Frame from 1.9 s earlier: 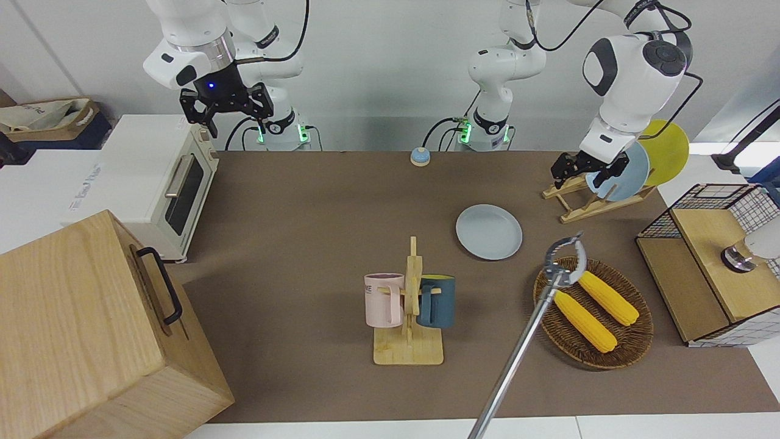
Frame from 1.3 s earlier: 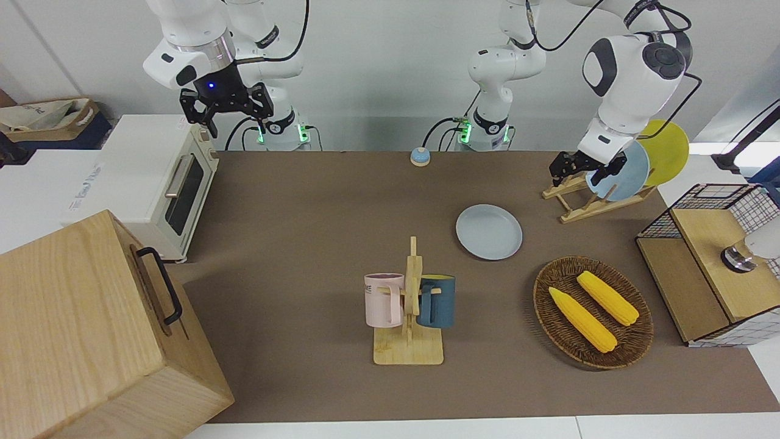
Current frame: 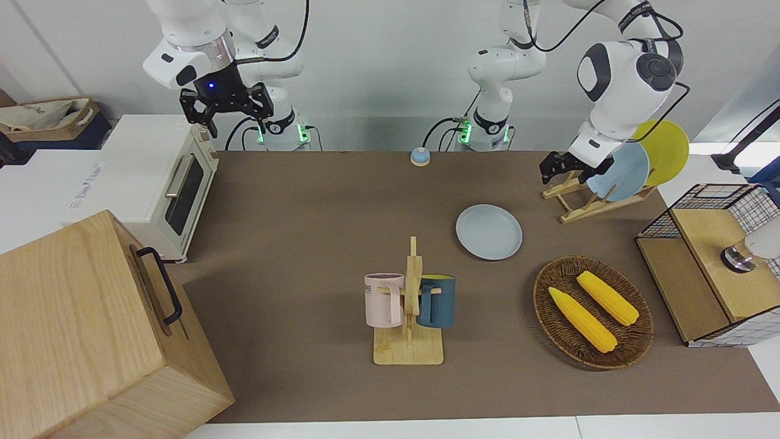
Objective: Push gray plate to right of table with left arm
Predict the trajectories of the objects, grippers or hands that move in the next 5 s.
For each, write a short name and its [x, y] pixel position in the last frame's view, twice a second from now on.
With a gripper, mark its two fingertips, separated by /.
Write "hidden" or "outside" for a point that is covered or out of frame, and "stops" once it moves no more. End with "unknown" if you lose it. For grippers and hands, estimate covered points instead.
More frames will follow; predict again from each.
gray plate: [489, 232] [489, 232] [489, 232] [489, 232] [489, 232] [489, 232] [487, 233] [484, 234] [461, 235] [434, 232] [405, 227]
robot's left gripper: [545, 181]/[578, 181] [535, 189]/[566, 189] [522, 202]/[553, 202] [510, 220]/[540, 220] [504, 233]/[533, 234] [509, 237]/[527, 238] [515, 238]/[518, 238] [513, 238]/[514, 238] [491, 236]/[492, 236] [460, 230]/[461, 230] [437, 222]/[438, 222]

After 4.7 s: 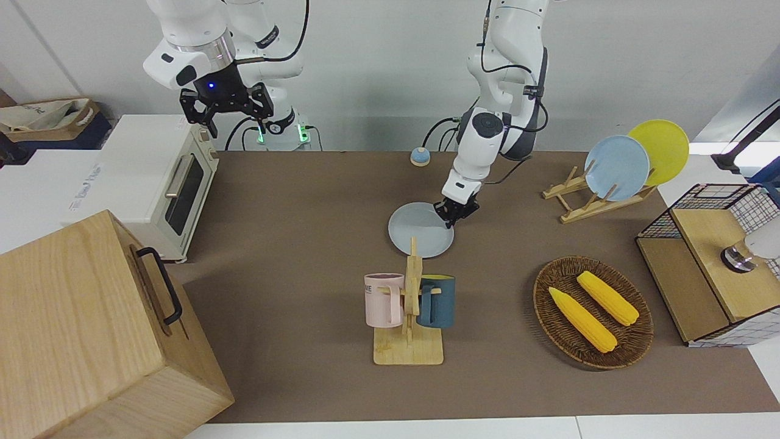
gray plate: [420, 229] [391, 226] [361, 222] [333, 218] [318, 214] [312, 215] stops
robot's left gripper: [448, 226]/[450, 226] [425, 219]/[426, 218] [387, 212]/[388, 211] [358, 208]/[359, 207] [344, 203]/[345, 202] [338, 205]/[344, 203] [330, 208]/[356, 197] [338, 211]/[365, 199] [395, 214]/[427, 202] [464, 197]/[500, 189] [512, 178]/[550, 172]

